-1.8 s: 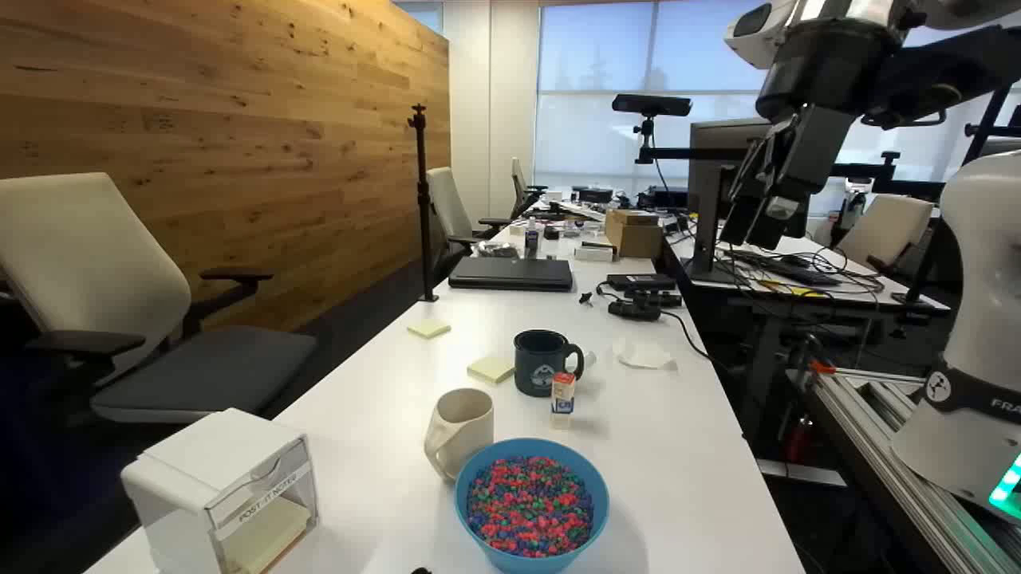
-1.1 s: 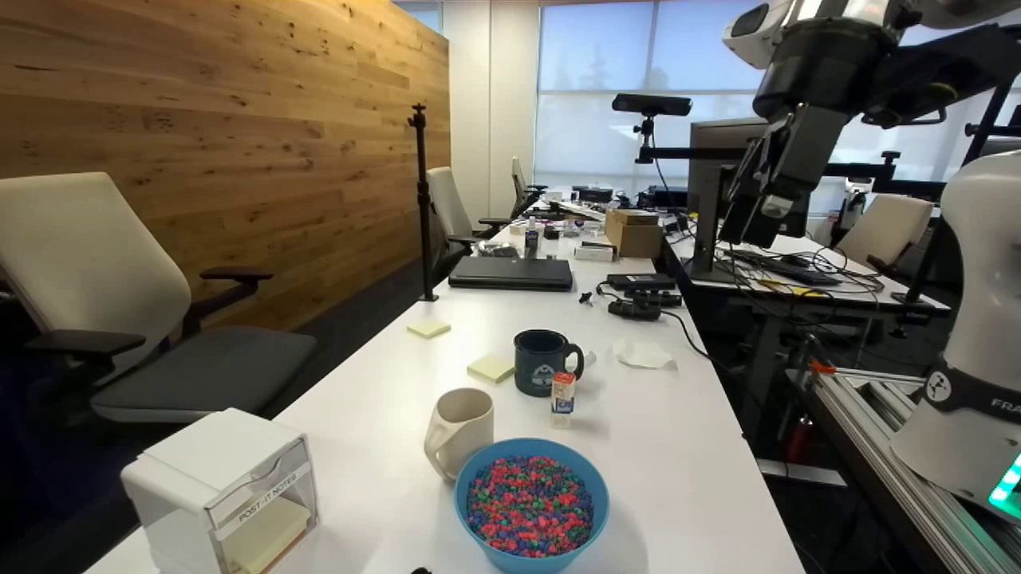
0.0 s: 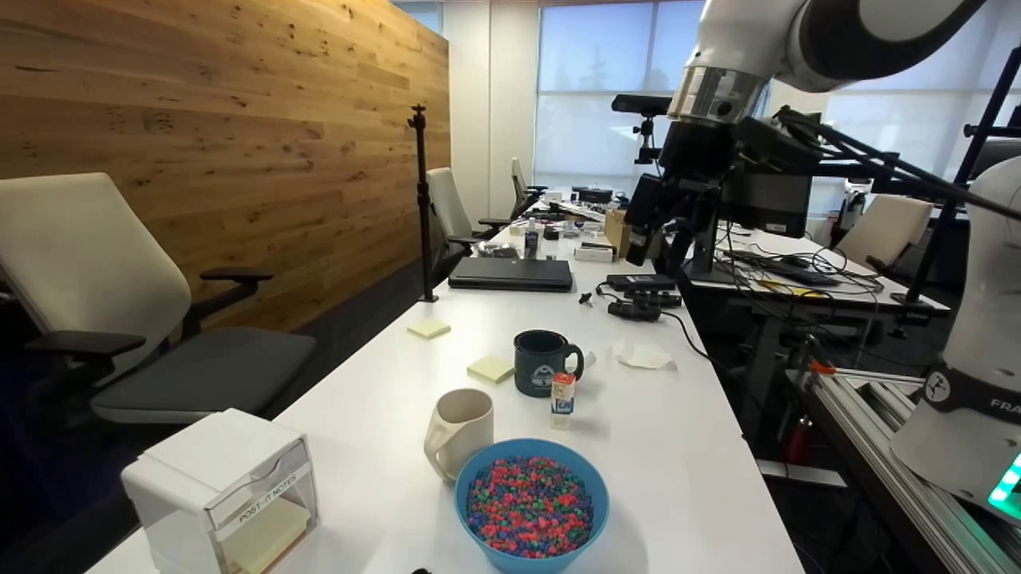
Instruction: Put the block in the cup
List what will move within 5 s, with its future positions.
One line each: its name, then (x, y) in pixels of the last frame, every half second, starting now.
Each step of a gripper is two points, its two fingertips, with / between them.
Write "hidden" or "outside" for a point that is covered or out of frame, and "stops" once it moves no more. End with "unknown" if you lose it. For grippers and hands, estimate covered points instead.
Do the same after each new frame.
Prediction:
gripper: (671, 262)/(634, 264) (674, 264)/(631, 266) (669, 292)/(614, 294) (642, 307)/(588, 312) (615, 314)/(561, 318) (607, 332)/(554, 334) (606, 346)/(553, 348) (608, 355)/(555, 357) (604, 362)/(552, 363) (589, 365)/(537, 366) (590, 380)/(537, 383)

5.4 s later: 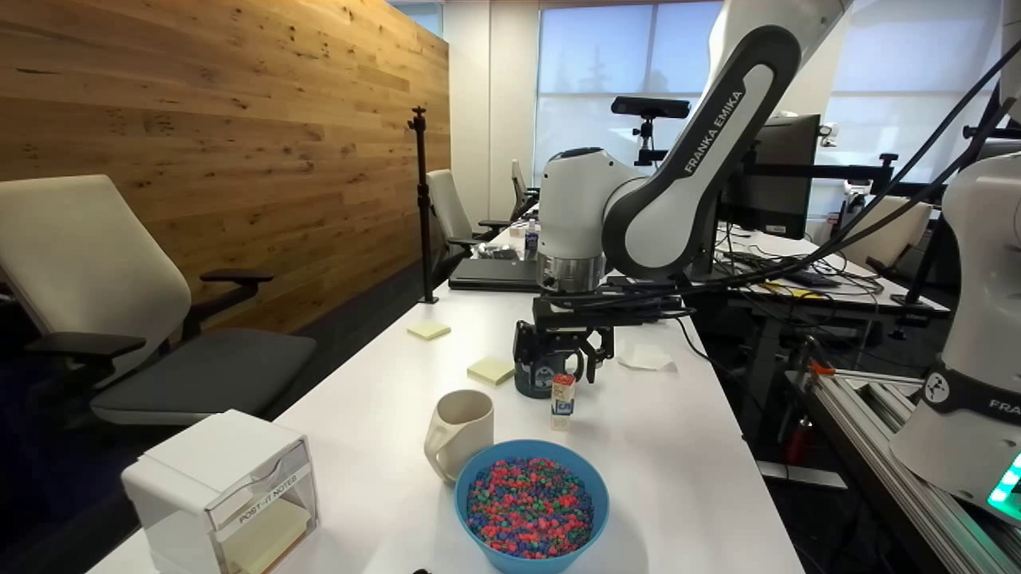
wooden block with red markings: (563, 386) (563, 386) (563, 386) (562, 385) (560, 384) (567, 347) (575, 305) (575, 304) (567, 316) (553, 324) (539, 325)
gripper: (587, 380)/(534, 382) (587, 378)/(534, 381) (590, 384)/(537, 387) (580, 390)/(542, 394) (572, 393)/(548, 395) (563, 359)/(539, 359) (580, 305)/(557, 301) (588, 309)/(567, 305) (578, 327)/(556, 323) (562, 332)/(541, 328) (548, 334)/(527, 329)

